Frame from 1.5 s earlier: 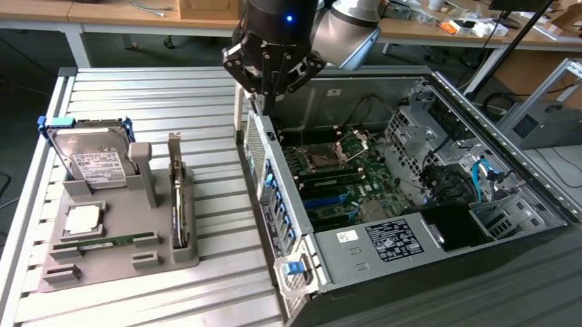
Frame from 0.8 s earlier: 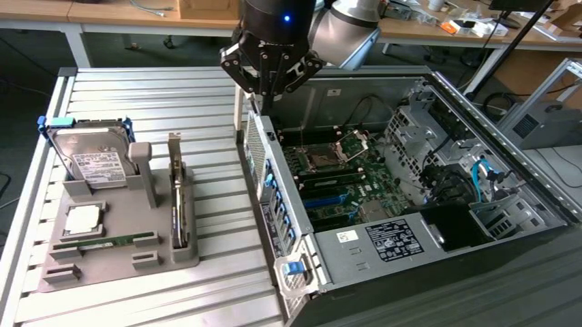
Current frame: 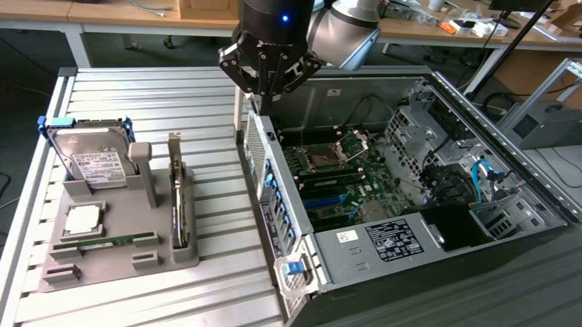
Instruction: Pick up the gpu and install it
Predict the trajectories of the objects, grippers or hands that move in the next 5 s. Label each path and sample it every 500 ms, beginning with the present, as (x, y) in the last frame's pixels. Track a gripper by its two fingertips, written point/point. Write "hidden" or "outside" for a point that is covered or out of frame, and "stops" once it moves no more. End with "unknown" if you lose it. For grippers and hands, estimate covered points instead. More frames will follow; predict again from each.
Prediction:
robot gripper: (264, 114)/(268, 114) (262, 114)/(267, 115) (261, 114)/(265, 115) (260, 115)/(264, 115) (258, 115)/(263, 115) (257, 115)/(262, 115) (256, 115)/(261, 115) (255, 115)/(260, 115) stops

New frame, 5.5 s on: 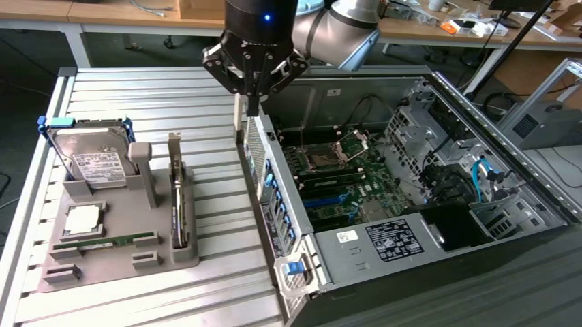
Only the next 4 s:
robot gripper: (250, 115)/(255, 115) (249, 116)/(253, 116) (248, 116)/(252, 116) (246, 116)/(251, 116) (245, 116)/(250, 116) (243, 116)/(248, 116) (241, 116)/(246, 116) (239, 116)/(243, 116) (235, 116)/(240, 116)

